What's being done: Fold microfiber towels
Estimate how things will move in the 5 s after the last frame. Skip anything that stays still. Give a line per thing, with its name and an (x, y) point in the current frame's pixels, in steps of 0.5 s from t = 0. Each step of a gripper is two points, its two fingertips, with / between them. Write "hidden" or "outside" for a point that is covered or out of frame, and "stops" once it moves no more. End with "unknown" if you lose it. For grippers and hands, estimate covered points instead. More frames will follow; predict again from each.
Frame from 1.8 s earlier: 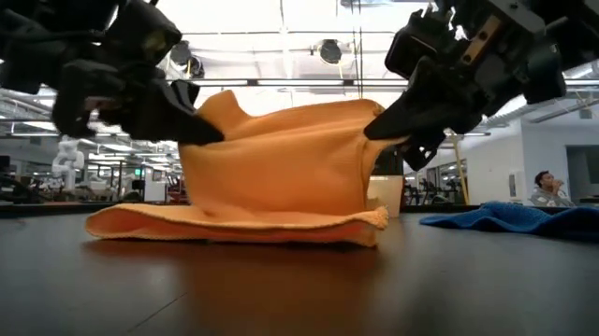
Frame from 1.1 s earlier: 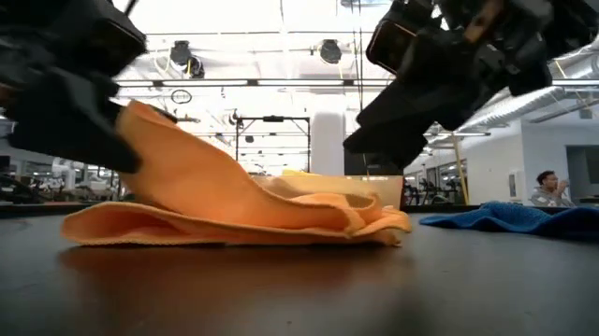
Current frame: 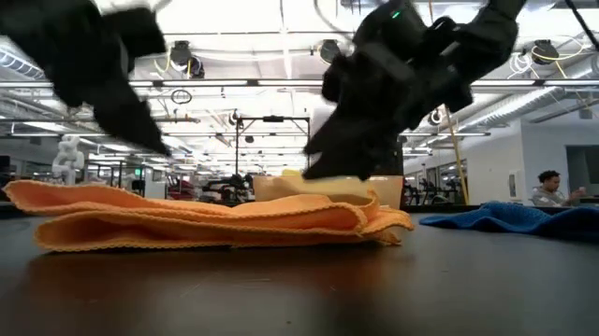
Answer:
orange microfiber towel: (211, 219) (211, 219) (245, 194) (279, 169) (308, 150) (322, 168) (316, 177) stops
blue microfiber towel: (527, 220) (527, 220) (527, 220) (527, 220) (527, 220) (527, 220) (527, 220) (527, 220) (527, 220) (520, 219) (506, 216)
robot's left gripper: (170, 153)/(156, 132) (140, 228)/(136, 200) (143, 261)/(136, 248) (213, 157)/(213, 157) (279, 112)/(279, 112) (298, 160)/(298, 160) (299, 164)/(302, 166) (291, 105)/(297, 106) (302, 70)/(302, 61) (308, 84)/(305, 68) (342, 127)/(352, 112)
robot's right gripper: (309, 150)/(309, 174) (305, 210)/(308, 230) (308, 222)/(309, 227) (319, 148)/(319, 149) (343, 103)/(343, 103) (361, 139)/(361, 139) (366, 164)/(369, 164) (389, 107)/(392, 110) (441, 165)/(435, 168) (441, 222)/(438, 219) (390, 175)/(390, 175)

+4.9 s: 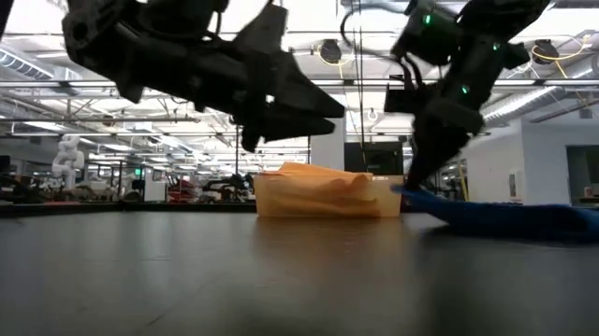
blue microfiber towel: (510, 217) (489, 213) (467, 209) (400, 209) (303, 211) (229, 214) (284, 224) (358, 232) (360, 232) (360, 230) (299, 142)
robot's left gripper: (333, 126)/(341, 112) (346, 153)/(358, 136) (351, 149)/(361, 135) (332, 87)/(332, 87) (180, 61)/(180, 61) (74, 197)/(74, 197) (102, 225)/(102, 225) (146, 223)/(146, 223) (149, 222)/(148, 222) (152, 213)/(151, 214) outside
robot's right gripper: (408, 192)/(408, 192) (363, 148)/(363, 148) (359, 144)/(359, 144) (367, 129)/(367, 130) (349, 105)/(349, 113) (324, 191)/(323, 196) (399, 237)/(390, 241) (369, 114)/(362, 127) (354, 215)/(354, 218) (355, 208)/(355, 208) (367, 16)/(367, 17)

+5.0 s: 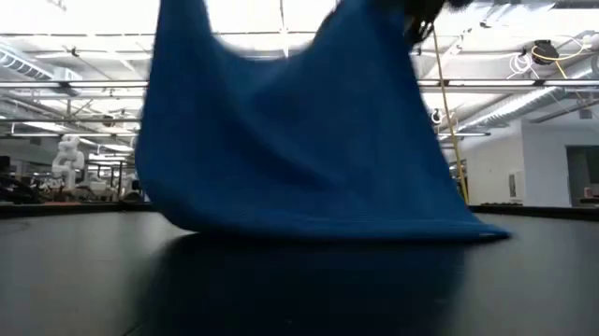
blue microfiber towel: (299, 142) (304, 75) (312, 148) (318, 205) (320, 207) (325, 219) (325, 231) (325, 231) (335, 224) (342, 214) (346, 206)
robot's left gripper: outside outside (193, 92)/(193, 92) (207, 161)/(207, 161) (169, 135)/(169, 135) (142, 189)/(133, 189) (137, 158)/(118, 154) (257, 136)/(245, 123) (359, 163)/(359, 142) (413, 175)/(421, 153) (416, 171)/(416, 169)
robot's right gripper: (367, 16)/(367, 17) outside (391, 81)/(391, 81) (398, 150)/(398, 150) (440, 128)/(440, 128) (502, 184)/(489, 188) (487, 162)/(467, 173) (443, 213)/(443, 222) (429, 194)/(428, 195) (418, 157)/(418, 157) (419, 148)/(418, 150)

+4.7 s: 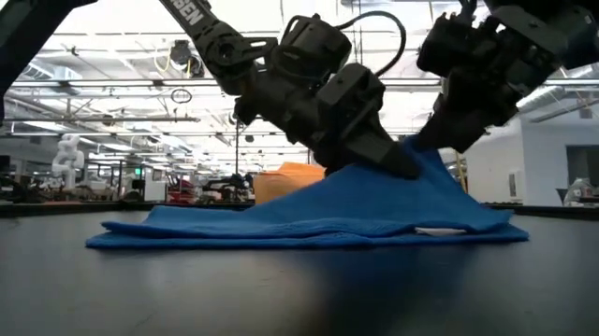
blue microfiber towel: (342, 210) (348, 203) (360, 191) (365, 175) (346, 160) (328, 145) (277, 108) (254, 141) (286, 181) (275, 190) (265, 199)
robot's left gripper: (408, 189)/(414, 170) (415, 160)/(415, 160) (410, 142)/(410, 142) (412, 112)/(412, 112) (385, 101)/(385, 101) (341, 57)/(341, 57) outside (296, 52)/(296, 52) (295, 146)/(295, 146) (279, 167)/(279, 167) (242, 187)/(239, 189)
robot's right gripper: (414, 148)/(414, 148) (437, 166)/(434, 174) (467, 185)/(464, 212) (473, 184)/(472, 187) (460, 139)/(460, 139) (431, 68)/(431, 68) outside (419, 47)/(419, 47) (384, 126)/(384, 126) (365, 145)/(365, 145) (341, 170)/(341, 170)

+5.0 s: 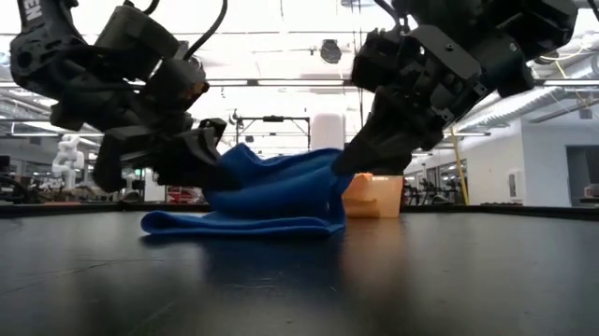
blue microfiber towel: (265, 199) (247, 217) (243, 221) (243, 222) (243, 223) (252, 214) (298, 169) (323, 165) (326, 175) stops
robot's left gripper: (242, 187)/(239, 189) (215, 205)/(202, 211) (192, 132)/(159, 127) (209, 213)/(206, 189) (213, 241)/(210, 226) (233, 204)/(233, 203) (298, 115)/(298, 115) (296, 142)/(296, 142) (297, 153)/(303, 153) (234, 42)/(235, 37) (134, 21)/(134, 21)
robot's right gripper: (341, 170)/(341, 170) (348, 171)/(341, 184) (320, 161)/(325, 173) (319, 204)/(329, 219) (316, 221)/(323, 231) (327, 205)/(327, 206) (345, 116)/(345, 116) (356, 140)/(356, 140) (357, 155)/(361, 155) (380, 64)/(382, 67) (445, 10)/(445, 10)

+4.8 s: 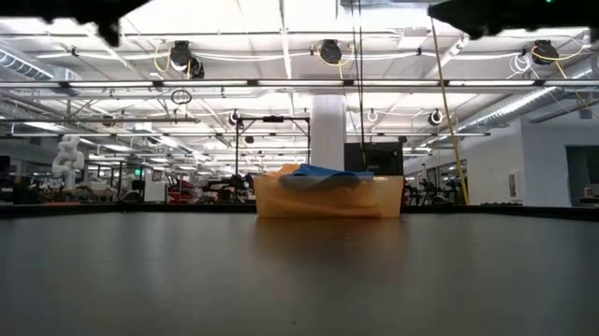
robot's left gripper: outside (141, 82)/(140, 82) (145, 105)/(145, 104) stops
robot's right gripper: (424, 7)/(424, 8) (463, 35)/(463, 35) (462, 95)/(462, 95) stops

